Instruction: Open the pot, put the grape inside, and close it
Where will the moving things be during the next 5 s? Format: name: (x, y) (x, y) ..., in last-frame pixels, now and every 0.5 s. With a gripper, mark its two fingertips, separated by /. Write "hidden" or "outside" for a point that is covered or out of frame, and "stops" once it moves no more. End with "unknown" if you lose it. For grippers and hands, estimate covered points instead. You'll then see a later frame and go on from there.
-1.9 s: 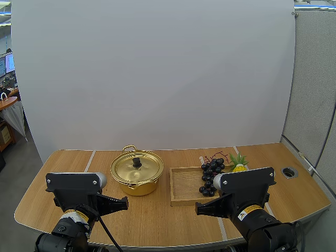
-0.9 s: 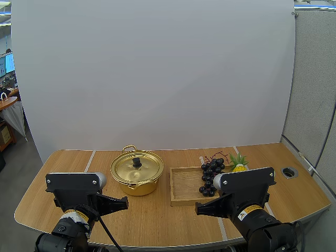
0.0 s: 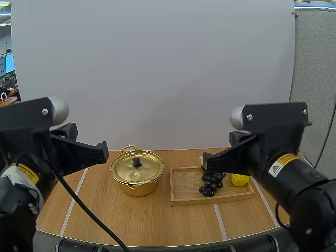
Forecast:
gold pot lid with black knob: (137, 167) (137, 167) (137, 167) (137, 167) (137, 167) (137, 167) (137, 167) (137, 167) (136, 167) (130, 106) (124, 45)
robot's left gripper: (74, 130)/(74, 130) (85, 128)/(85, 128) (116, 110)/(116, 110) (108, 115)/(128, 117) (110, 114)/(131, 125) (129, 134)/(145, 145) (132, 148)/(146, 159) (133, 156)/(147, 166) (138, 161)/(143, 165) (134, 126)/(140, 130) (120, 27)/(128, 31)
robot's right gripper: (232, 140)/(232, 140) (229, 134)/(230, 134) (216, 133)/(216, 133) (207, 140)/(229, 139) (205, 141)/(232, 138) stops

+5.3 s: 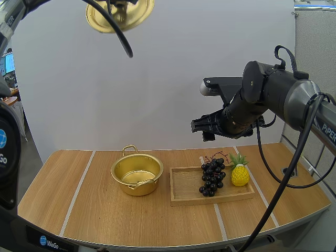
gold pot lid with black knob: (120, 8) (115, 3) (113, 1) stops
bunch of dark grapes: (212, 176) (212, 176) (212, 176) (212, 176) (212, 176) (212, 176) (209, 176) (206, 170) (209, 146) (184, 146) (152, 153)
robot's left gripper: outside/(125, 2) outside stops
robot's right gripper: (204, 139)/(232, 137) (203, 147)/(228, 148) (209, 159)/(232, 161) (209, 161)/(232, 163) (207, 163)/(230, 165) (205, 170)/(226, 172) (203, 178)/(224, 179) (207, 176)/(220, 177) (208, 139)/(222, 138) (154, 119)/(168, 115) (127, 137)/(140, 133)

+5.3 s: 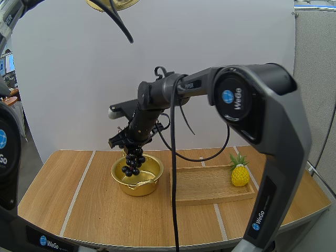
bunch of dark grapes: (133, 157) (137, 168) (139, 175) (137, 171) (136, 168) stops
robot's right gripper: (125, 147)/(137, 143) (130, 168)/(139, 164) (134, 179)/(143, 175) (127, 177)/(145, 169) (121, 148)/(142, 141) (120, 108)/(146, 102) (139, 88)/(172, 82) (180, 128)/(212, 113) (188, 174)/(214, 160) (204, 162)/(204, 161) (204, 161)/(204, 161)

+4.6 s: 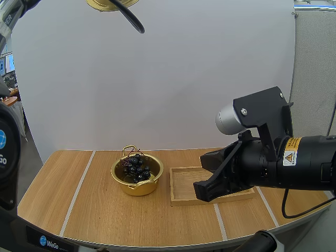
gold pot lid with black knob: (113, 1) (114, 4) (119, 24) (121, 71) (126, 127) (131, 158) (134, 162) (139, 165) stops
robot's left gripper: outside outside outside (120, 60)/(128, 64) (128, 129)/(134, 133) (134, 150)/(139, 155) (139, 156)/(144, 160) (142, 160)/(146, 163) (138, 162)/(142, 166) (134, 161)/(141, 168) (125, 123)/(139, 137)

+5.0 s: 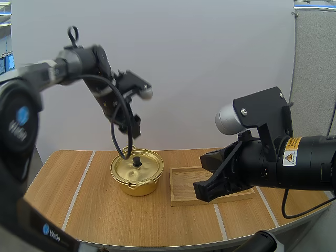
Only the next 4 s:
robot's left gripper: (125, 123)/(139, 137) (100, 58)/(122, 81) (69, 41)/(106, 64) (82, 98)/(88, 102) (84, 105)/(84, 105) (95, 144)/(95, 144) (97, 161)/(98, 161) (101, 175)/(101, 175) (102, 183)/(102, 183)
robot's right gripper: (205, 161)/(205, 161) (206, 161)/(206, 161) (215, 156)/(216, 156) (227, 151)/(227, 151) (228, 121)/(228, 121) (223, 163)/(223, 163) (226, 174)/(226, 174) (225, 182)/(226, 182) (226, 191)/(226, 191)

